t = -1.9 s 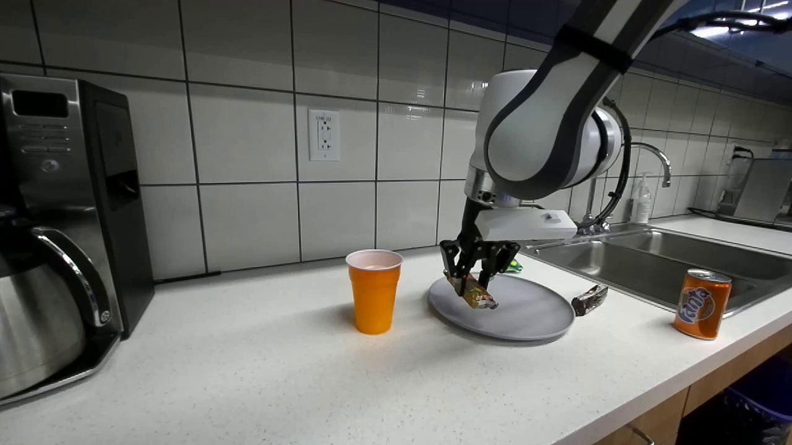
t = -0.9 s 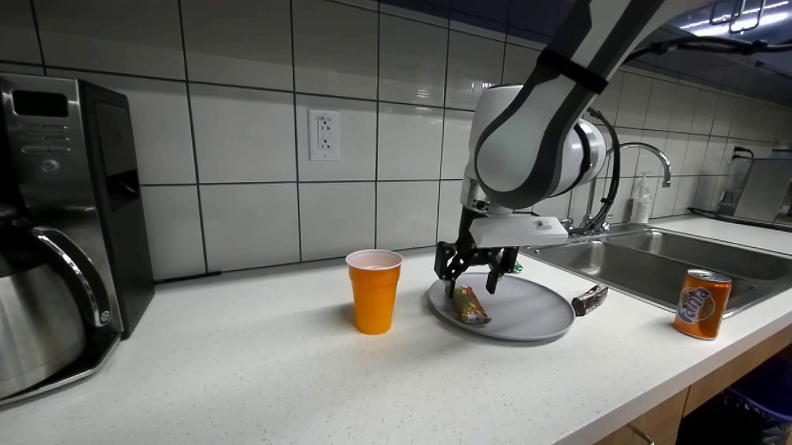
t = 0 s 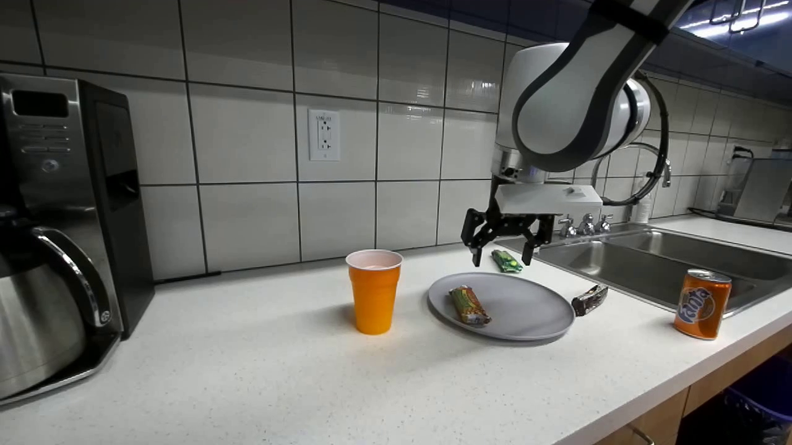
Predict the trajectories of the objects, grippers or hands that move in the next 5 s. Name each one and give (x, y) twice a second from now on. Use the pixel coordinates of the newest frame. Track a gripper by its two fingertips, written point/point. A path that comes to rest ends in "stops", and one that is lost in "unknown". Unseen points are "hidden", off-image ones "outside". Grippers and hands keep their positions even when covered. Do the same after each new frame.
gripper: (521, 262)/(477, 265) (554, 256)/(505, 258) (594, 253)/(541, 253) (626, 256)/(571, 254) (643, 265)/(587, 262) (633, 276)/(578, 270) (620, 286)/(568, 278) (619, 296)/(569, 288) (615, 304)/(573, 296) (600, 302)/(583, 299) (591, 292)/(576, 290)

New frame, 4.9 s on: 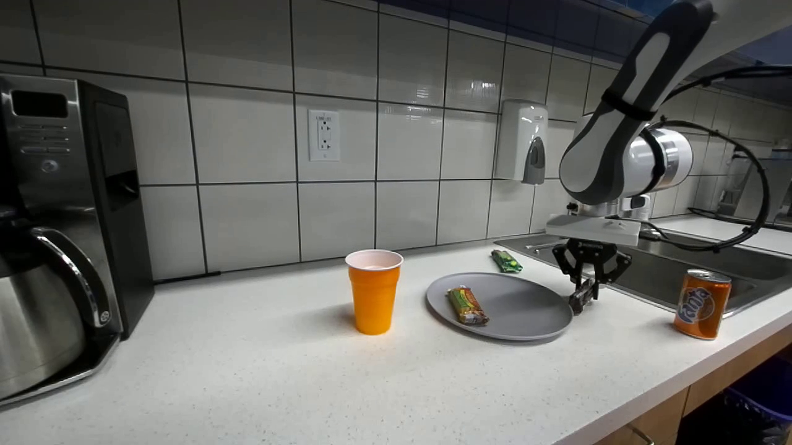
dark brown snack bar: (583, 295) (565, 276) (554, 266) (548, 272) (542, 281) (531, 284) (515, 286) (503, 289) (502, 307) stops
gripper: (595, 297)/(580, 294) (577, 278)/(562, 276) (564, 266)/(549, 265) (558, 275)/(542, 275) (551, 282)/(535, 283) (540, 285)/(525, 287) (522, 286)/(508, 289) (509, 291)/(496, 294) (515, 286)/(486, 294) (522, 269)/(477, 279) (529, 248)/(483, 254)

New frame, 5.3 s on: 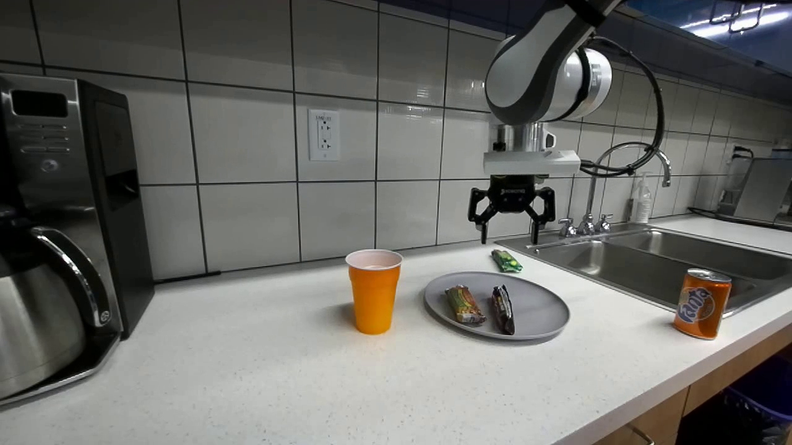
gripper: (532, 243)/(486, 243) (545, 239)/(501, 237) (556, 236)/(515, 233) (552, 238)/(513, 237) (546, 238)/(508, 237) (546, 239)/(508, 238) (545, 248)/(507, 247) (536, 252)/(500, 252) (531, 252)/(495, 252) stops

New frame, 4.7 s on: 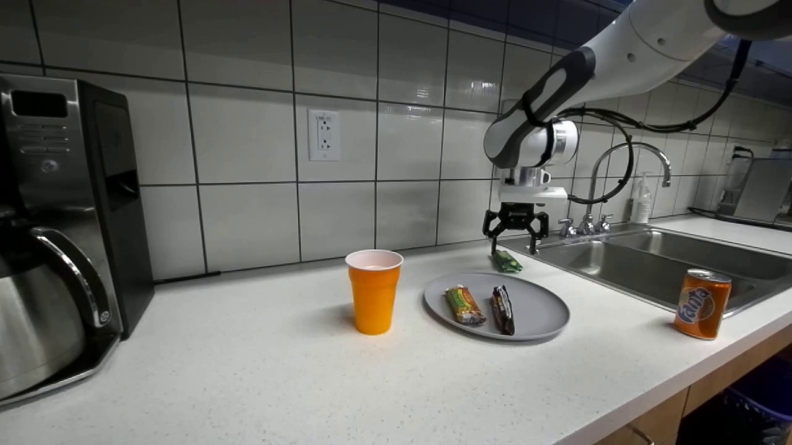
green snack bar: (506, 261) (506, 261) (506, 261) (509, 261) (507, 257) (501, 250) (493, 249) (486, 251) (493, 257) (516, 278) (534, 296)
gripper: (531, 254)/(496, 253) (529, 258)/(495, 257) (529, 261)/(496, 261) (521, 264)/(505, 264) (518, 260)/(503, 260) (512, 253)/(497, 253) (503, 253)/(488, 253) (496, 255)/(480, 255) (505, 261)/(487, 261) (530, 282)/(511, 282) (551, 300)/(530, 300)

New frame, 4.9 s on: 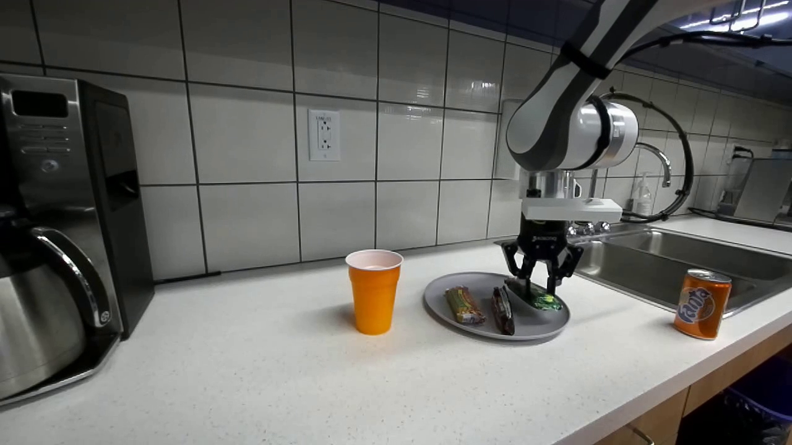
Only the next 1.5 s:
gripper: (549, 299)/(528, 299) (565, 298)/(525, 298) (568, 277)/(520, 279) (579, 265)/(532, 270)

